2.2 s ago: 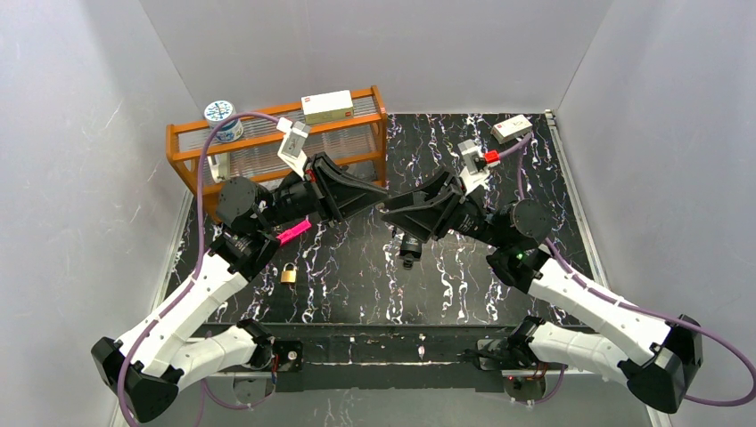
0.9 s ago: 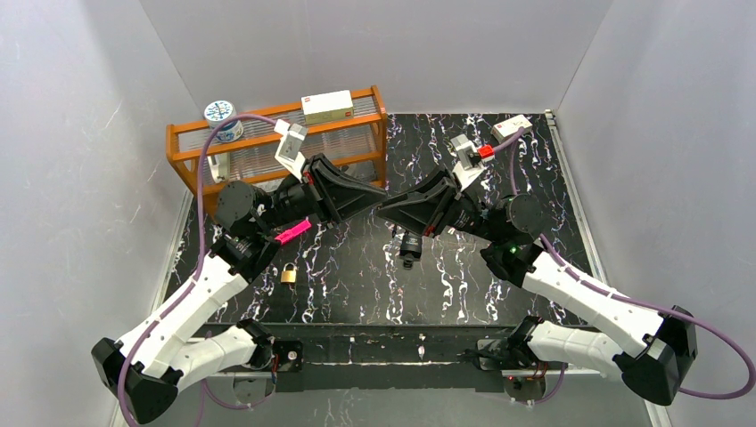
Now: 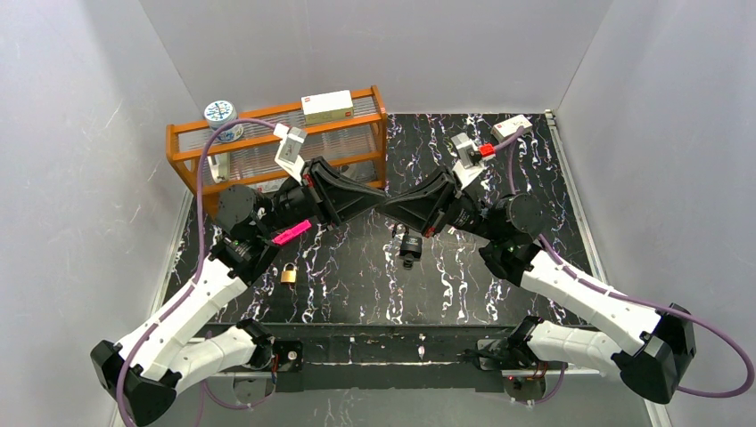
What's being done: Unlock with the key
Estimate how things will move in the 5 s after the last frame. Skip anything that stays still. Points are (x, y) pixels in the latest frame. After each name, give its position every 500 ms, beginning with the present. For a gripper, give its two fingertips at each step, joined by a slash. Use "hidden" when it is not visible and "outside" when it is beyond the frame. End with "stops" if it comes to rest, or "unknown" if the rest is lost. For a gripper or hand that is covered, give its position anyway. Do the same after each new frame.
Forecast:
robot's left gripper: (384, 197)/(384, 197) (378, 182)/(382, 191) (381, 185)/(384, 189) (386, 196)/(386, 196) (382, 187)/(382, 187) stops

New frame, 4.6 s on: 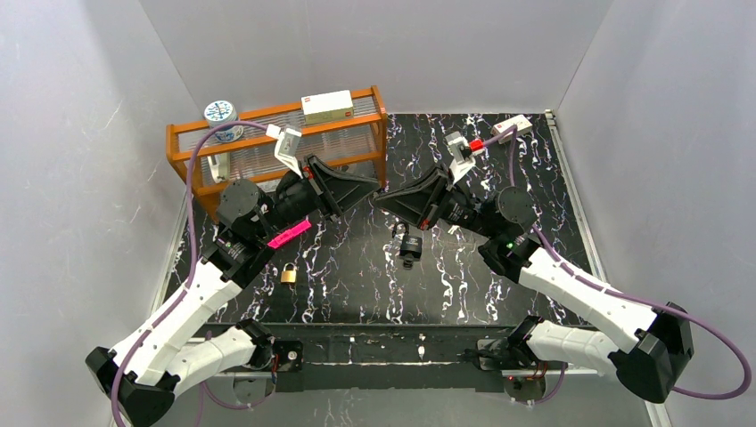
robot's left gripper: (379, 183)/(379, 183) (379, 184)/(379, 184) (369, 178)/(380, 185) (280, 212)/(307, 190) (281, 270)/(313, 254) (280, 279)/(310, 262) (294, 278)/(311, 270) (286, 283)/(312, 269) (289, 283)/(310, 263) (287, 283)/(304, 264) (292, 276)/(299, 268)
robot's right gripper: (376, 200)/(376, 199) (376, 199)/(376, 197) (377, 197)/(377, 197) (395, 195)/(395, 195) (399, 216)/(400, 216) (388, 235)/(388, 235) stops

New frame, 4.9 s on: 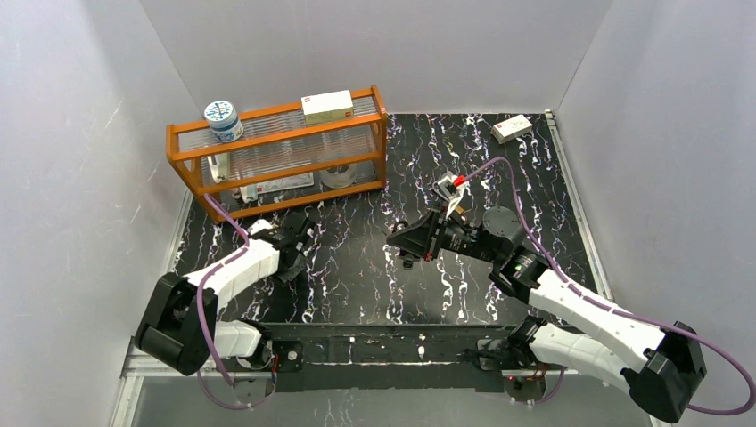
small brass padlock: hidden (318, 255) (344, 239) (352, 233) (355, 230) (354, 227) (349, 224) (340, 222) stops
small silver key: hidden hidden hidden hidden hidden hidden (362, 238) (353, 232) stops
robot's left gripper: (291, 277)/(298, 268) (320, 259)/(328, 252) (350, 242)/(357, 235) (359, 234)/(364, 226) (361, 230)/(367, 223) (362, 229)/(367, 221) (352, 222)/(357, 213) (345, 222)/(351, 214) stops
robot's right gripper: (389, 237)/(389, 237) (388, 237)/(388, 237) (390, 238)/(390, 238) (385, 251)/(385, 251) (382, 254)/(382, 254) (374, 247)/(374, 247) (365, 240)/(365, 240) (355, 236)/(355, 236) stops

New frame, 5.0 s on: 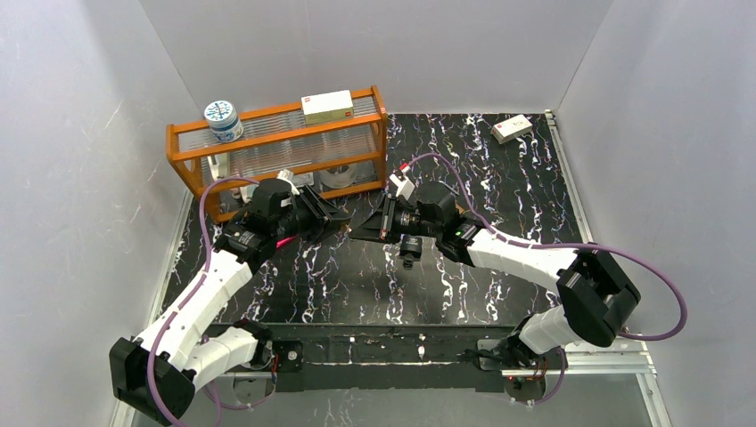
small brass padlock: (341, 223) (341, 223) (339, 222) (338, 222) (334, 220) (330, 220) (327, 221) (324, 223) (325, 226) stops
small silver key: (348, 229) (348, 229) (346, 228) (345, 228) (341, 226) (338, 225) (335, 225) (333, 225) (334, 229) stops
robot's left gripper: (345, 224)/(351, 216) (345, 224)/(350, 216) (344, 223)/(349, 216) (344, 223)/(349, 215) (339, 221)/(345, 213) (337, 225)/(342, 216) (331, 223)/(336, 214) (330, 226)/(336, 217) (329, 230)/(335, 221) stops
robot's right gripper: (352, 233)/(352, 233) (352, 235)/(352, 235) (350, 233)/(350, 233) (349, 232)/(349, 232) (346, 228)/(346, 228) (345, 230)/(345, 230) (337, 227)/(337, 227) (334, 227)/(334, 227) (333, 231)/(333, 231) (342, 234)/(349, 237) (340, 233)/(343, 235)

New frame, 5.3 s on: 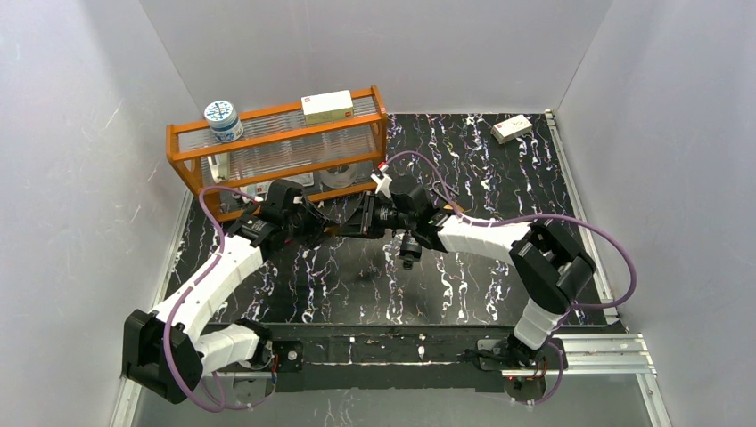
small brass padlock: (327, 228) (326, 228) (337, 218) (343, 199) (345, 185) (354, 172) (359, 176) (360, 180) (360, 182) (361, 184) (367, 196)
small silver key: (337, 231) (336, 231) (345, 223) (350, 210) (350, 199) (359, 185) (367, 187) (368, 191) (366, 193) (367, 197) (370, 211)
robot's left gripper: (334, 232)/(339, 223) (336, 232)/(341, 222) (345, 223)/(348, 213) (348, 204)/(350, 195) (346, 187)/(351, 182) (353, 175)/(360, 182) (361, 184)/(366, 194) (362, 186)/(366, 196) (362, 189)/(367, 198) (362, 190)/(367, 199) (367, 206)/(369, 216)
robot's right gripper: (337, 231)/(339, 232) (338, 231)/(338, 231) (348, 222)/(348, 222) (353, 204)/(353, 211) (390, 197)/(395, 197) (389, 175)/(402, 171) (378, 186)/(391, 178) (373, 179)/(383, 169) (364, 180)/(376, 171) (363, 176)/(375, 169) (370, 178)/(372, 177)

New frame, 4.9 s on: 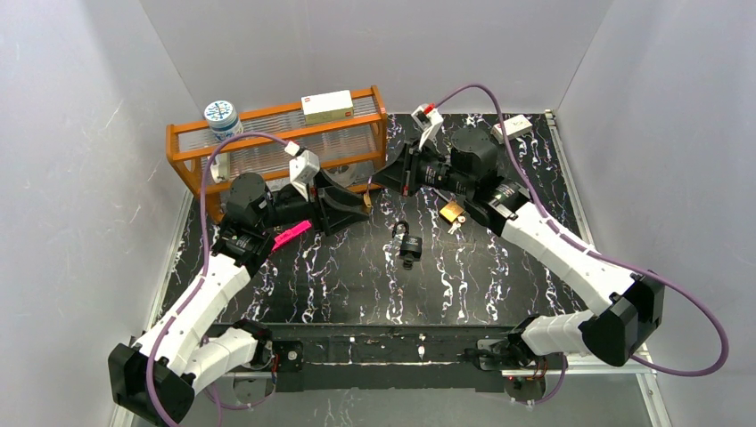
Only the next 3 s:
small brass padlock: (367, 196) (367, 198) hidden hidden (332, 259) stops
small silver key: (370, 211) (370, 213) hidden hidden (334, 269) stops
robot's left gripper: (367, 206)/(369, 216) (368, 208)/(369, 217) (346, 222)/(353, 224) (322, 253)/(331, 250) (331, 261)/(341, 259) (323, 252)/(349, 245) (288, 214)/(321, 206)
robot's right gripper: (370, 177)/(372, 177) (374, 185)/(385, 180) (402, 199)/(417, 200) (403, 203)/(419, 206) (406, 204)/(422, 207) (414, 204)/(434, 208) (459, 171)/(494, 180)

